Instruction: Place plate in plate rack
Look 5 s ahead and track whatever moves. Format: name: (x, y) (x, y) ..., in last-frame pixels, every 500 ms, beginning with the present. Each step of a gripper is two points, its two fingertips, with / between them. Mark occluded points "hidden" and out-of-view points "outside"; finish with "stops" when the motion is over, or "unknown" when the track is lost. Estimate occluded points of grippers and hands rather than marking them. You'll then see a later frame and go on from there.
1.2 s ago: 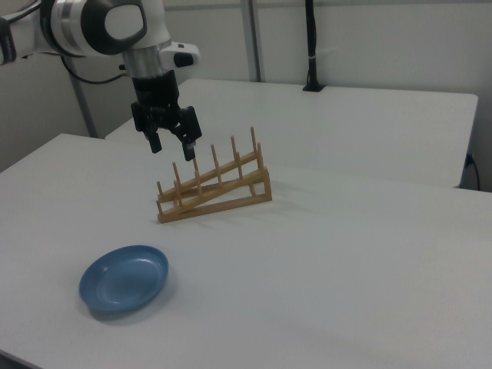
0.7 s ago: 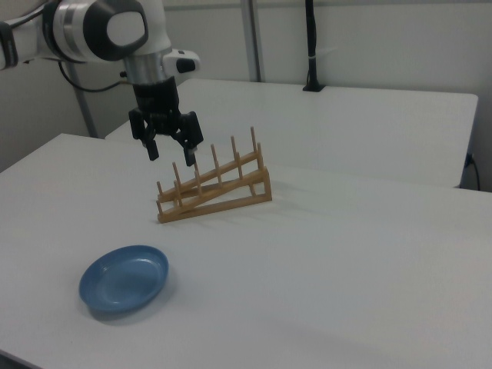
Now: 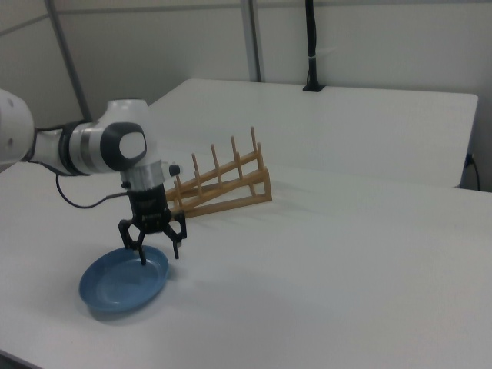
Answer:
blue plate: (124, 279) (129, 244) (134, 208) (153, 163) (188, 117) (197, 126) (205, 135) (210, 144) (210, 150) (210, 155) (210, 155)
black robot gripper: (144, 264)/(177, 258) (152, 228)/(174, 223) (160, 192)/(171, 189) (177, 148)/(181, 146) (201, 105)/(205, 102) (205, 114)/(209, 111) (209, 123)/(213, 120) (204, 127)/(211, 124) (188, 125)/(202, 122) (170, 127)/(193, 126) (154, 138)/(185, 141)

